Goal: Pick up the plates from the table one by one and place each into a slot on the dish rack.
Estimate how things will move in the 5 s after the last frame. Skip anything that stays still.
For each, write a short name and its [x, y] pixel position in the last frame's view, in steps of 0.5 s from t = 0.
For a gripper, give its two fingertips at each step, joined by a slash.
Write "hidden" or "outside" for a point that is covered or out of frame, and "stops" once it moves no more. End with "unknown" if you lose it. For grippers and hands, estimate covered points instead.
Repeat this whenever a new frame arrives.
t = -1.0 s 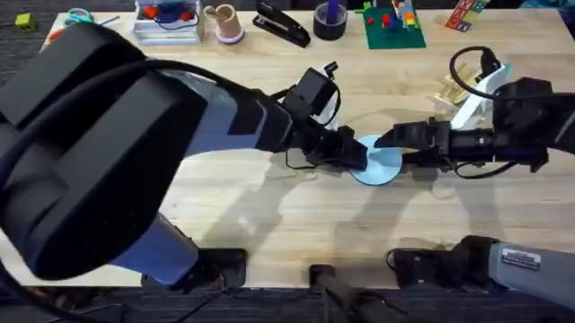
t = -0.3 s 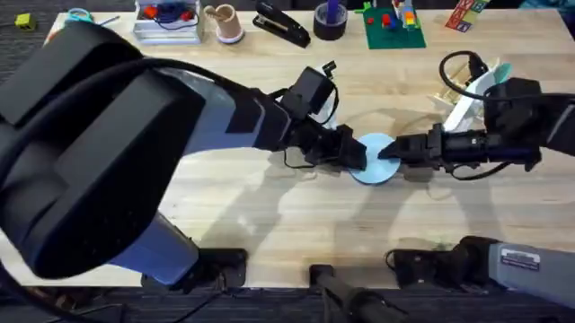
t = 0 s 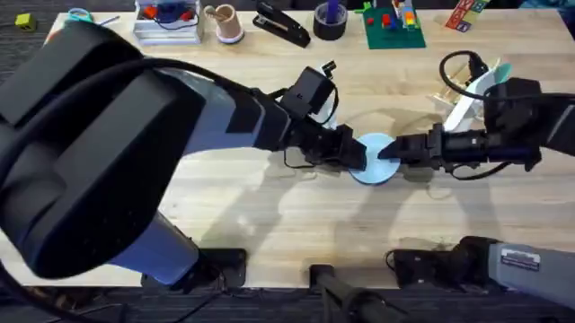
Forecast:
light blue plate: [375, 159] [387, 139] [446, 102] [542, 102] [556, 100] [566, 62] [569, 60] [572, 58] [573, 60] [570, 68] [558, 74]
robot's left gripper: [363, 166]/[363, 166] [350, 149]/[350, 149] [313, 102]/[313, 102] [286, 50]/[286, 50] [263, 32]/[309, 55] stops
robot's right gripper: [382, 157]/[382, 157] [397, 139]/[397, 139] [458, 103]/[458, 103] [563, 103]/[563, 103] outside outside outside outside outside outside outside

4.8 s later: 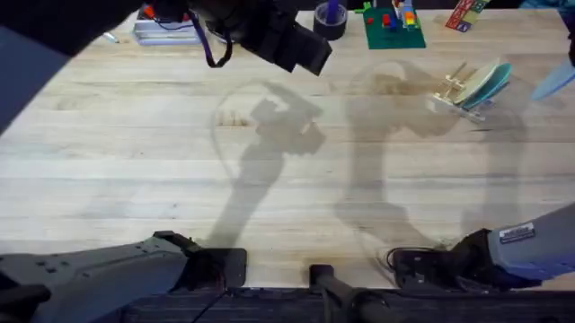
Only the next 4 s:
light blue plate: [565, 74] [548, 74] [531, 75] [514, 80] [507, 83] [502, 87] [496, 92] stops
robot's right gripper: outside [563, 67]/[563, 67] [549, 63]/[550, 63] [529, 68]/[529, 68] [521, 71]/[521, 71] [521, 71]/[521, 72] [516, 70]/[525, 73] [516, 75]/[526, 78] [561, 52]/[573, 56]

